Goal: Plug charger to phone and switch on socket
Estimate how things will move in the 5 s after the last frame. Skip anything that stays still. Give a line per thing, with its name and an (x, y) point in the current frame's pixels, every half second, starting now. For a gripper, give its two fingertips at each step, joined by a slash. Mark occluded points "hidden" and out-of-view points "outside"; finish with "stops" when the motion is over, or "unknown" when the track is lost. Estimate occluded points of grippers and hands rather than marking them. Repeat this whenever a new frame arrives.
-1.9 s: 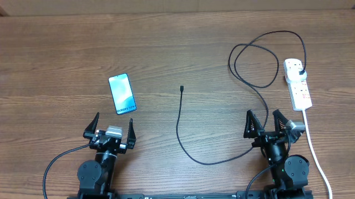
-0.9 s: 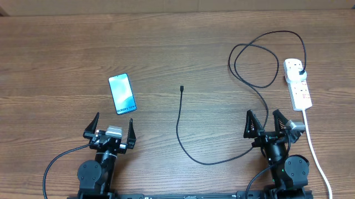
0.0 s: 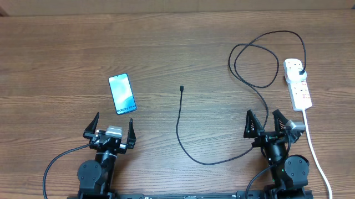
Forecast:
robot's left gripper: (100, 114)/(130, 119) (100, 114)/(130, 119) (100, 114)/(130, 119) (100, 114)/(130, 119) (100, 114)/(130, 119) (100, 114)/(130, 119) (100, 114)/(130, 119) (100, 114)/(130, 119) (101, 114)/(131, 119) (97, 108)/(129, 114) (107, 88)/(137, 96)

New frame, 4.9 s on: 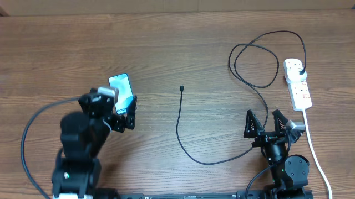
robot's left gripper: (104, 91)/(135, 98) (112, 84)/(140, 90) (119, 93)/(145, 95) (104, 84)/(130, 76) (103, 87)/(128, 79) (107, 98)/(131, 90) (108, 101)/(131, 94) (107, 100)/(131, 93) (108, 101)/(131, 92) (110, 101)/(133, 92) (116, 100)/(138, 92)

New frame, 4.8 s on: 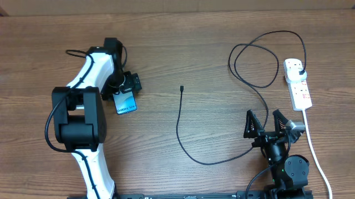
blue-screen smartphone: (123, 94) (133, 94) (143, 94) (145, 94) (145, 94) (145, 94) (145, 94) (145, 94) (144, 94) (143, 96) (143, 97)
robot's left gripper: (114, 100)/(138, 92) (122, 100)/(143, 93) (136, 101)/(155, 97) (134, 96)/(155, 89) (134, 96)/(154, 89) (134, 96)/(153, 90) (133, 98)/(154, 92) (133, 100)/(154, 94) (132, 102)/(152, 97) stops

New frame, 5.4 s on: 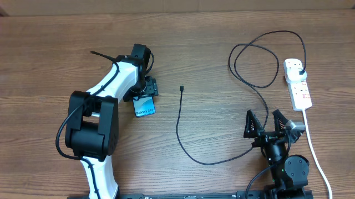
blue-screen smartphone: (143, 97) (143, 98) (145, 89) (164, 91) (168, 94) (174, 91) (180, 89) (185, 87) (186, 86) stops
robot's left gripper: (132, 99)/(151, 96) (134, 101)/(152, 97) (137, 92)/(155, 88) (158, 93)/(174, 85) (162, 96)/(178, 86) (169, 98)/(182, 83) (178, 98)/(188, 80) (183, 96)/(191, 76) stops

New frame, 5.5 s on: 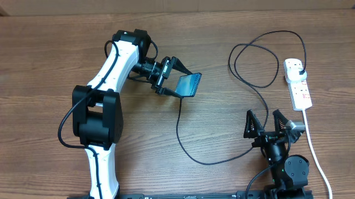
blue-screen smartphone: (187, 85) (187, 85) (185, 86) (178, 85) (169, 89) (161, 94) (155, 98) (158, 98) (159, 97) (161, 94) (164, 93)
robot's left gripper: (184, 95)/(191, 75) (184, 95)/(191, 75) (181, 94)/(189, 74) (174, 93)/(181, 73) (169, 97)/(177, 79) (156, 105)/(168, 90) (144, 105)/(158, 93) (149, 103)/(162, 91) (149, 101)/(163, 89) (151, 99)/(165, 86) (156, 98)/(169, 85)
robot's right gripper: (250, 111)/(274, 111) (250, 111)/(274, 111) (250, 111)/(274, 111) (250, 111)/(274, 111) (250, 111)/(274, 111) (250, 111)/(274, 111) (250, 111)/(274, 111) (244, 114)/(262, 112) (235, 120)/(247, 117) (230, 120)/(239, 118) (219, 109)/(229, 114)

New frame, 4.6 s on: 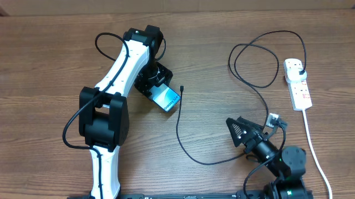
blue-screen smartphone: (161, 94) (166, 93) (170, 93) (176, 96) (184, 101) (189, 104) (191, 105) (191, 104) (192, 102) (192, 98) (200, 92)
robot's left gripper: (152, 99)/(165, 86) (158, 98)/(170, 85) (163, 99)/(174, 84) (169, 103)/(180, 88) (178, 108)/(189, 93) (182, 111)/(194, 97) (184, 112)/(196, 98) (185, 112)/(196, 97) (182, 108)/(197, 93) (182, 103)/(197, 88) (174, 91)/(192, 79)
robot's right gripper: (228, 119)/(237, 119) (216, 106)/(226, 112) (208, 94)/(213, 104) (197, 102)/(204, 108) (196, 103)/(201, 109) (195, 105)/(198, 109) (196, 106)/(198, 108) (197, 106)/(197, 106) (197, 102)/(197, 102) (199, 99)/(199, 99) (210, 93)/(210, 93)

